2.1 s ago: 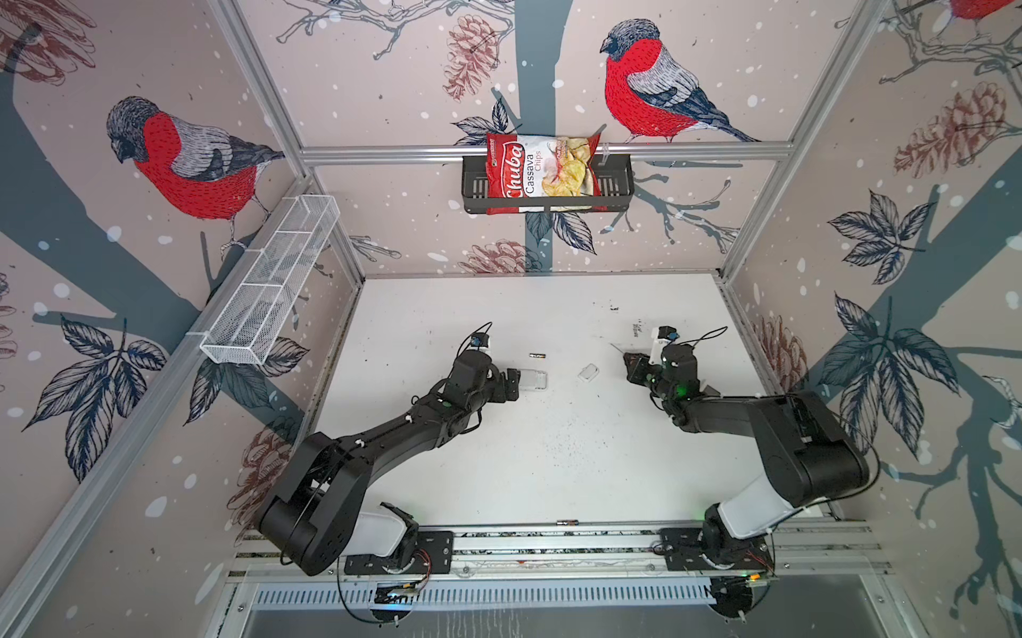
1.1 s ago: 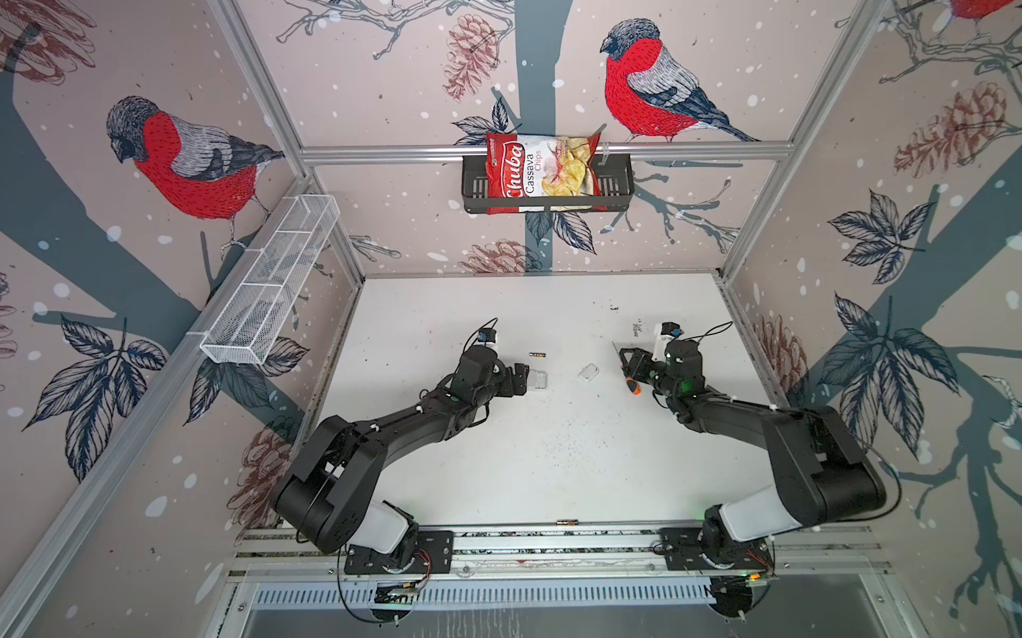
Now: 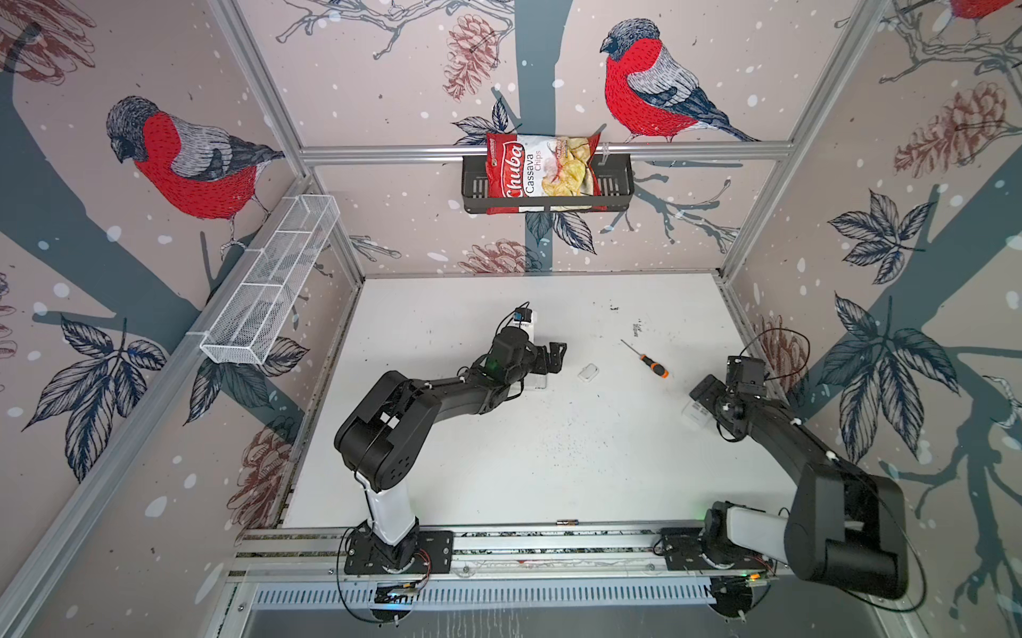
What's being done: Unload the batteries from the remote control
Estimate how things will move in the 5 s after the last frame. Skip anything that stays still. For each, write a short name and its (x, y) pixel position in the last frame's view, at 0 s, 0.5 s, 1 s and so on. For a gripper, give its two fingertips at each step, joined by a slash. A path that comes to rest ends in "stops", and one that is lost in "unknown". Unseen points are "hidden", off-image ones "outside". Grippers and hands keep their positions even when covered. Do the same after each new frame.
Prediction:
white remote control: (701, 408) (701, 408) (702, 409) (694, 397) (646, 370) (580, 350) (548, 351) (545, 351) (542, 356) (540, 359) (532, 357)
robot's left gripper: (534, 343)/(565, 346) (535, 345)/(566, 348) (531, 345)/(562, 348) (530, 343)/(560, 346) (521, 345)/(548, 349) (507, 347)/(530, 360) (515, 345)/(535, 358) (528, 334)/(542, 353) (533, 337)/(544, 353) stops
robot's right gripper: (700, 392)/(730, 419) (702, 383)/(734, 407) (702, 387)/(728, 405) (704, 384)/(723, 397) (647, 334)/(664, 340) (557, 333)/(565, 327) (533, 329)/(536, 320) (532, 333)/(530, 324) (528, 339)/(525, 330) stops

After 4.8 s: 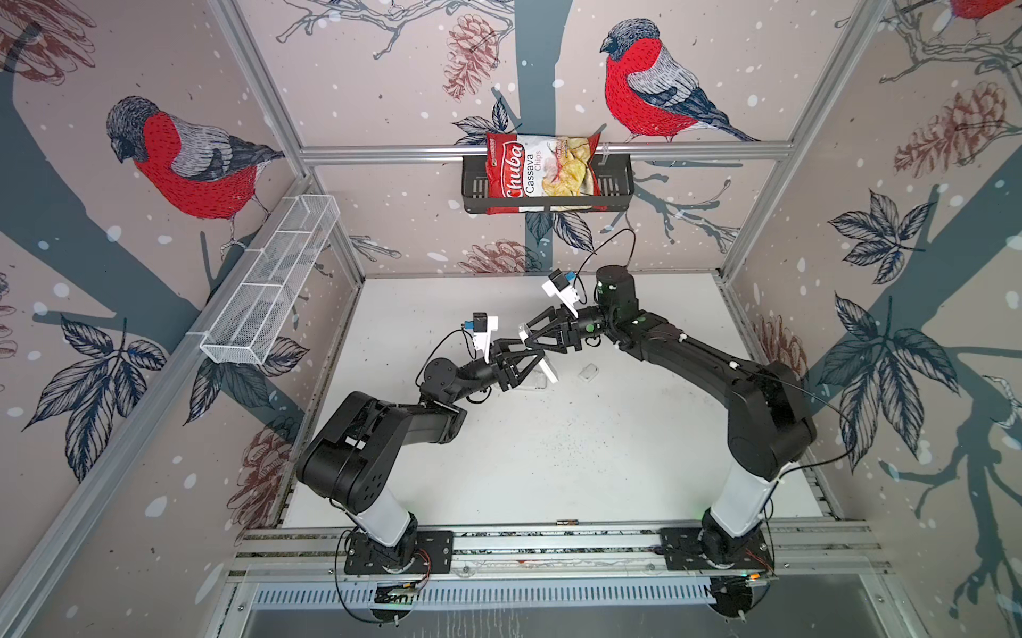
white remote control: (540, 357) (517, 357) (496, 361) (485, 381) (474, 400) hidden hidden hidden (476, 400) stops
white battery cover: hidden hidden (506, 372) hidden hidden hidden hidden hidden hidden hidden (490, 399)
robot's left gripper: (537, 341)/(543, 351) (528, 340)/(538, 346) (483, 360)/(500, 355) (456, 396)/(475, 390) (455, 397)/(483, 388) (468, 411)/(498, 402) (488, 394)/(520, 388) (464, 363)/(502, 372) (481, 363)/(500, 397) (467, 379)/(475, 415) (470, 381)/(476, 413)
robot's right gripper: (525, 342)/(522, 332) (531, 330)/(536, 318) (541, 326)/(556, 320) (540, 337)/(559, 330) (541, 337)/(560, 331) (542, 337)/(561, 330) (546, 336)/(565, 330) (550, 337)/(570, 331) (560, 329)/(577, 324) stops

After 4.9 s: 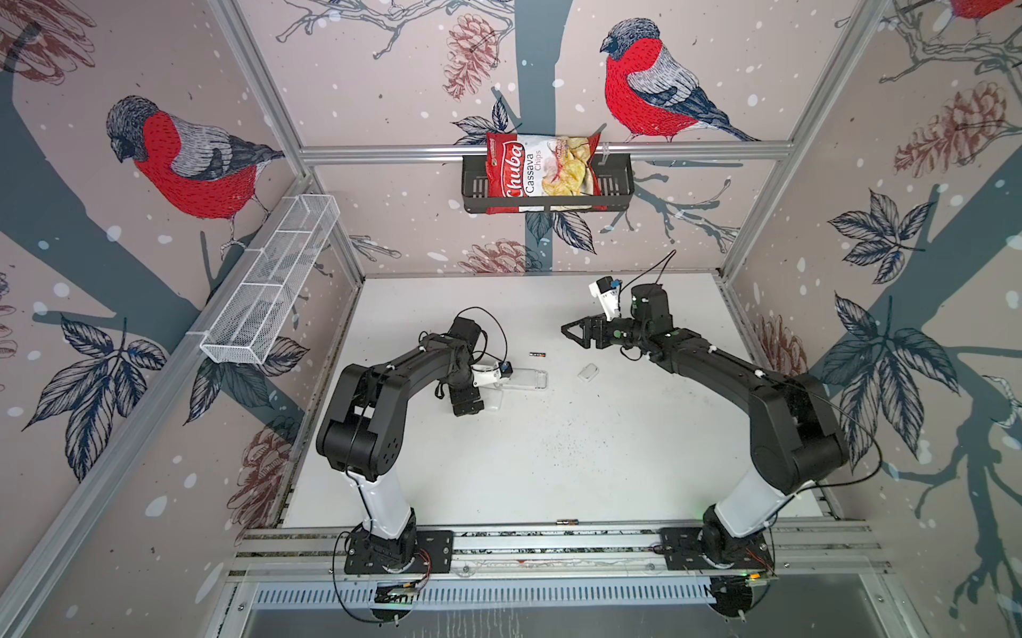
white remote control: (476, 400) (476, 403) (475, 407) (478, 410) (481, 412) (482, 411) (487, 405) (511, 392) (526, 395) stops
white battery cover: (490, 399) (489, 399) (488, 401) (490, 404) (494, 407) (495, 406) (500, 400) (524, 389) (540, 392) stops
robot's left gripper: (469, 379)/(476, 412) (468, 395)/(474, 424) (462, 402)/(468, 429) (461, 405)/(467, 428) (463, 404)/(470, 431) (467, 410)/(473, 429) (474, 396)/(478, 415) (500, 382)/(504, 402) (512, 386)/(514, 408) stops
robot's right gripper: (562, 329)/(579, 324) (565, 328)/(581, 324) (565, 328)/(580, 324) (565, 328)/(580, 325) (565, 327)/(581, 323) (566, 327)/(582, 323) (562, 330)/(577, 327) (546, 364)/(562, 359) (537, 388)/(553, 380) (538, 392)/(549, 387) (540, 388)/(546, 386)

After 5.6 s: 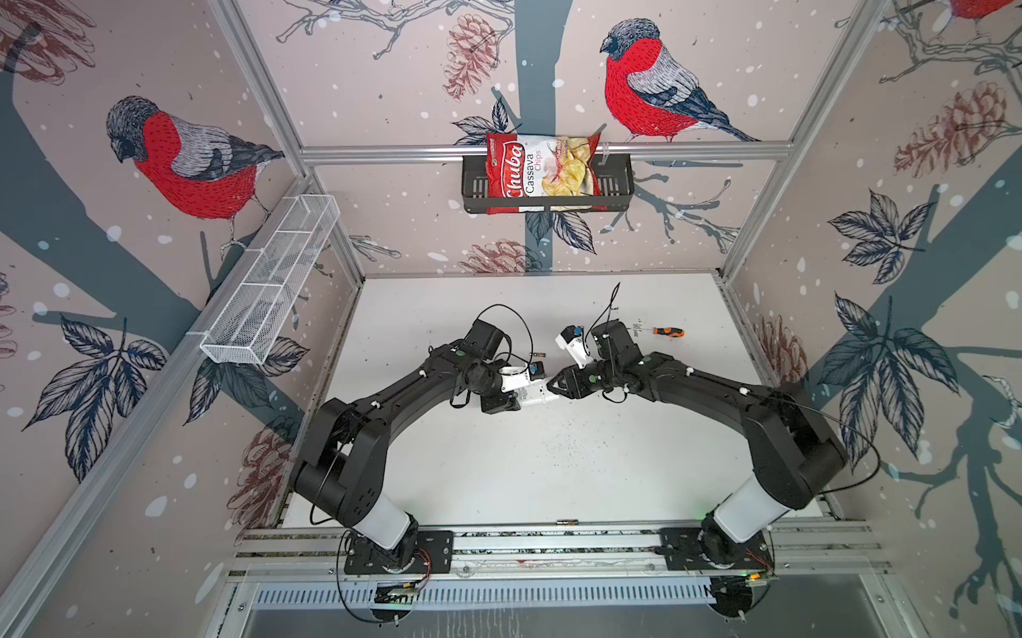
white remote control: (529, 394) (529, 394) (529, 394) (529, 395) (528, 398) (525, 408) (525, 420) stops
white battery cover: (543, 391) (543, 391) (543, 391) (553, 393) (562, 401) (569, 422) stops
robot's left gripper: (516, 387)/(518, 407) (516, 388)/(518, 409) (516, 388)/(519, 408) (515, 387)/(518, 407) (515, 388)/(518, 408) (512, 401)/(515, 421) (515, 414)/(516, 434) (516, 401)/(519, 438) (515, 355)/(532, 394) (496, 325)/(532, 343) (503, 332)/(539, 345)
robot's right gripper: (548, 387)/(556, 383) (549, 389)/(561, 385) (545, 391)/(555, 387) (547, 384)/(552, 382) (553, 377)/(556, 375) (569, 376)/(573, 375) (584, 372)/(589, 372) (588, 367)/(597, 367) (623, 332)/(644, 338) (653, 316)/(681, 331) (659, 317)/(687, 329)

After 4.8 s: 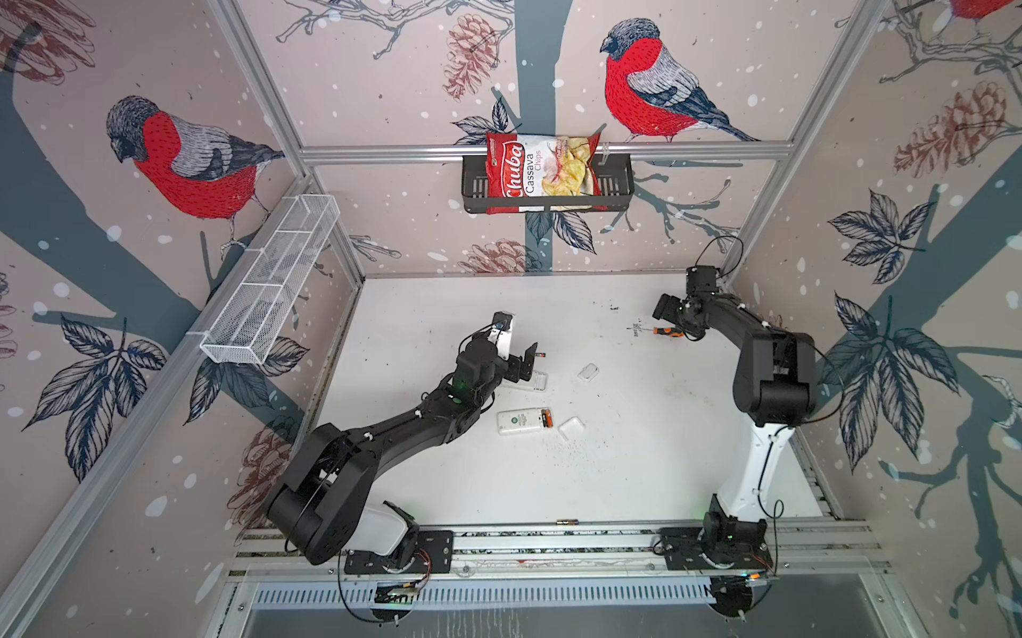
orange and black screwdriver: (658, 330) (655, 330) (649, 339) (643, 348) (636, 352) (629, 355) (616, 353) (615, 354) (616, 352) (610, 352) (579, 345)
robot's left gripper: (499, 332)/(536, 344) (505, 333)/(540, 347) (507, 333)/(541, 348) (506, 336)/(540, 350) (506, 337)/(540, 353) (506, 337)/(540, 353) (506, 337)/(540, 352) (502, 338)/(538, 352) (498, 333)/(534, 342) (491, 333)/(524, 338) (512, 306)/(536, 312)
robot's right gripper: (656, 312)/(684, 326) (663, 323)/(689, 333) (656, 329)/(682, 338) (645, 342)/(670, 350) (632, 348)/(659, 355) (617, 358)/(643, 361) (610, 351)/(637, 348) (612, 354)/(636, 350) (611, 359)/(626, 356) (612, 360)/(615, 359) (573, 340)/(578, 338)

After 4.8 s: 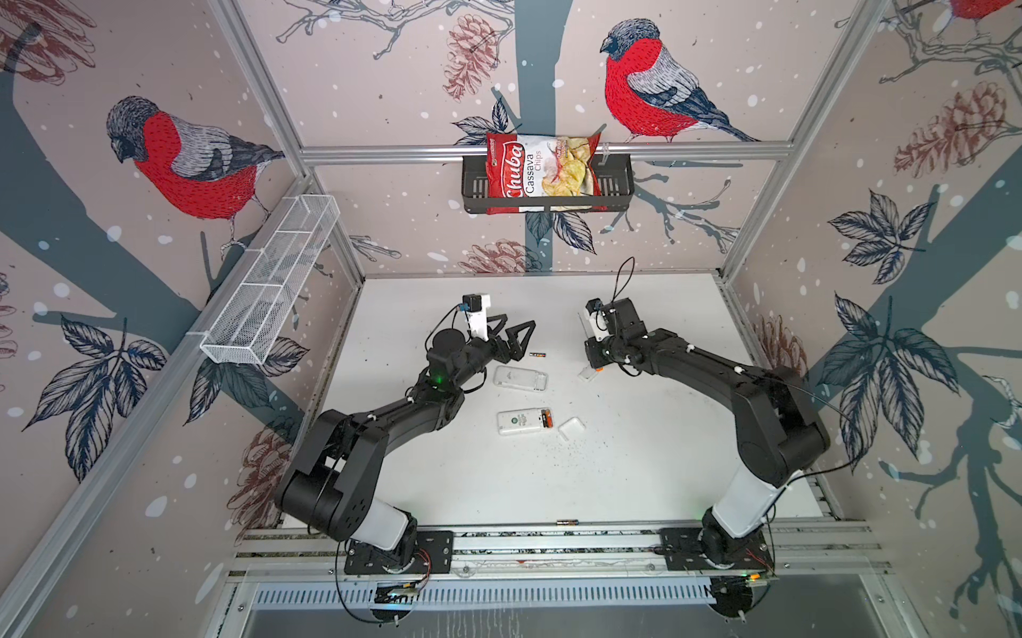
orange and black screwdriver: (591, 346) (560, 343) (545, 343) (535, 342) (530, 341) (534, 342) (541, 343) (547, 341) stops
robot's left gripper: (506, 316)/(533, 323) (519, 316)/(537, 318) (519, 315)/(535, 315) (525, 314)/(530, 314) (528, 315)/(528, 315) (523, 315)/(523, 315) (530, 313)/(530, 312) stops
robot's right gripper: (588, 349)/(593, 348) (554, 341)/(559, 338) (537, 342)/(542, 338) (527, 345)/(532, 341) (527, 345)/(534, 340) (552, 345)/(572, 335) (549, 354)/(563, 340) (548, 346)/(555, 334) (542, 338)/(545, 328) stops

